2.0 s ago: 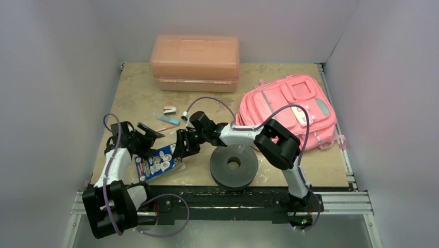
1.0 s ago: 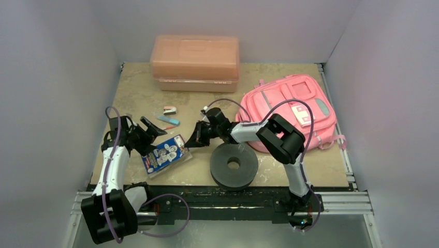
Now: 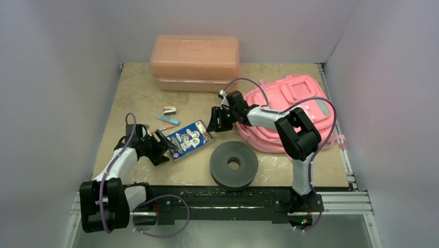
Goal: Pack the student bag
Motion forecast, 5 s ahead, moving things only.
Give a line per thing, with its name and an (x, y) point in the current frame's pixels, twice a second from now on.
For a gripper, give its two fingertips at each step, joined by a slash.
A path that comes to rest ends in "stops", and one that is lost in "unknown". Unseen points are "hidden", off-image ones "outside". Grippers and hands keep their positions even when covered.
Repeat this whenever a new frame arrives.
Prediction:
blue illustrated paperback book: (189, 140) (191, 137) (192, 136) (193, 135) (193, 134) (193, 134) (192, 129) (189, 116) (210, 101) (223, 86) (227, 71)
robot's left gripper: (170, 159)/(177, 149) (177, 150)/(177, 150) (177, 146)/(177, 146) (177, 147)/(177, 147) (177, 146)/(177, 146) (177, 145)/(177, 145) (176, 141)/(176, 140) (159, 117)/(169, 111) (157, 109)/(167, 104) (182, 106)/(184, 99) (189, 101)/(189, 97)
robot's right gripper: (207, 130)/(215, 131) (205, 132)/(212, 131) (206, 129)/(222, 120) (187, 149)/(196, 131) (182, 153)/(189, 135) (178, 148)/(186, 133) (185, 139)/(185, 138) (197, 110)/(197, 110) (216, 98)/(216, 98) (228, 87)/(228, 87) (240, 66)/(240, 66)

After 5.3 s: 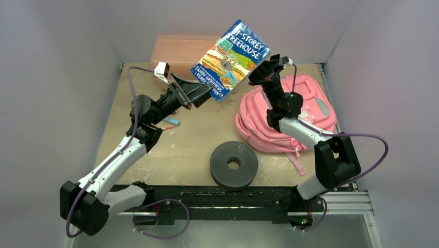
blue illustrated paperback book: (230, 60) (233, 62) (231, 70) (205, 99) (179, 128) (186, 130) (191, 130) (207, 127) (235, 118) (256, 109) (266, 110)
pink backpack: (287, 113) (287, 113) (287, 113) (287, 113) (287, 113) (287, 113) (287, 113) (284, 113) (281, 114) (279, 114) (277, 114)
robot's left gripper: (213, 91)/(211, 85) (216, 81)/(214, 80) (214, 84)/(214, 84) (159, 115)/(162, 114) (169, 134)/(172, 133) (179, 134)/(182, 134) (183, 134)/(185, 133) (192, 132)/(195, 131) (223, 119)/(225, 117) (250, 113)/(251, 111) (276, 109)/(278, 107)
robot's right gripper: (247, 57)/(247, 57) (248, 60)/(247, 60) (255, 79)/(242, 84) (242, 91)/(257, 93) (241, 120)/(256, 114) (249, 126)/(264, 118) (254, 125)/(266, 119) (266, 106)/(267, 106) (277, 98)/(277, 98) stops

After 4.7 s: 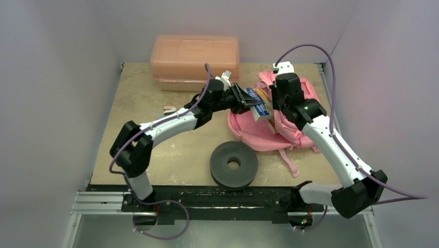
blue illustrated paperback book: (263, 106) (270, 113) (275, 118) (277, 119) (278, 119) hidden hidden hidden hidden hidden hidden
pink backpack: (278, 114) (277, 114) (276, 115) (277, 118) (278, 120) (280, 120) (284, 119) (279, 116) (274, 113) (269, 111) (266, 110)
robot's left gripper: (259, 105)/(260, 103) (279, 113)/(281, 111) (259, 121)/(272, 114) (263, 112)/(270, 110) (270, 112)/(275, 110) (269, 125)/(274, 122) (239, 125)/(247, 119) (247, 126)/(252, 123) (241, 102)/(241, 102) (244, 91)/(244, 91) (241, 90)/(241, 90)
robot's right gripper: (277, 97)/(277, 97) (276, 98)/(276, 98) (274, 99)/(275, 99) (270, 104)/(271, 104) (278, 107)/(298, 108) (272, 119)/(290, 119) (279, 121)/(301, 126) (278, 126)/(298, 134) (271, 130)/(283, 134) (268, 139)/(278, 143) (263, 140)/(272, 143)

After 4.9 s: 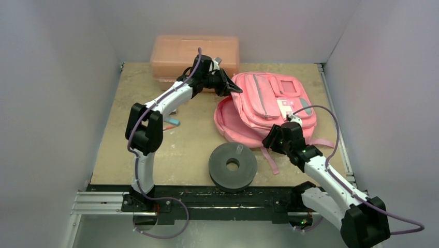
pink backpack: (266, 110) (265, 110) (262, 110) (263, 110) (259, 111) (257, 112) (257, 113) (257, 114) (258, 114) (263, 112) (268, 110)
robot's left gripper: (241, 90)/(241, 90) (241, 90)/(241, 90) (231, 95)/(238, 90) (227, 122)/(233, 124) (251, 138)/(255, 140) (247, 144)/(254, 148) (250, 142)/(252, 143) (246, 143)/(246, 143) (236, 139)/(236, 139) (235, 126)/(235, 126) (241, 124)/(241, 124)
robot's right gripper: (263, 141)/(273, 144) (266, 142)/(268, 143) (261, 144)/(261, 144) (255, 142)/(255, 143) (251, 140)/(252, 140) (249, 139)/(249, 139) (248, 139)/(248, 139) (251, 130)/(263, 137) (262, 135)/(271, 144) (281, 117)/(293, 122) (249, 125)/(261, 119)

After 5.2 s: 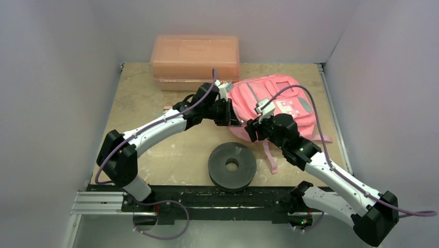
pink backpack: (271, 109) (267, 110) (256, 114) (248, 115) (252, 115) (256, 116) (257, 116) (258, 118) (259, 120) stops
robot's left gripper: (241, 124)/(241, 124) (239, 123)/(239, 123) (233, 116)/(233, 116) (218, 113)/(218, 113) (214, 116)/(221, 119) (231, 121)/(238, 126) (235, 123)/(238, 125) (239, 133)/(239, 133) (240, 141)/(240, 141) (238, 146)/(240, 147) (239, 146)/(242, 148)
robot's right gripper: (245, 126)/(257, 119) (252, 120)/(252, 120) (250, 118)/(250, 118) (235, 116)/(235, 116) (245, 117)/(245, 117) (247, 120)/(247, 120) (247, 122)/(247, 122) (252, 129)/(257, 122) (248, 142)/(256, 127) (245, 135)/(245, 135) (246, 136)/(246, 136)

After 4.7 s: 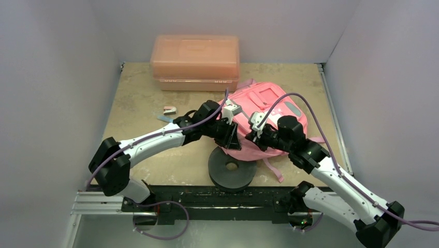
robot's left gripper: (238, 146)/(241, 148) (238, 146)/(241, 148) (232, 142)/(232, 142) (223, 140)/(223, 140) (236, 137)/(236, 137) (237, 144)/(237, 144) (236, 151)/(238, 153) (236, 150)/(240, 152) (236, 148)/(240, 150) (238, 147)/(243, 148) (237, 145)/(237, 145)
robot's right gripper: (246, 136)/(246, 136) (246, 136)/(246, 136) (248, 136)/(248, 136) (252, 139)/(257, 131) (242, 141)/(247, 131) (240, 143)/(242, 137) (241, 144)/(241, 144) (241, 144)/(241, 144) (241, 142)/(241, 142) (241, 141)/(241, 141) (244, 139)/(244, 139)

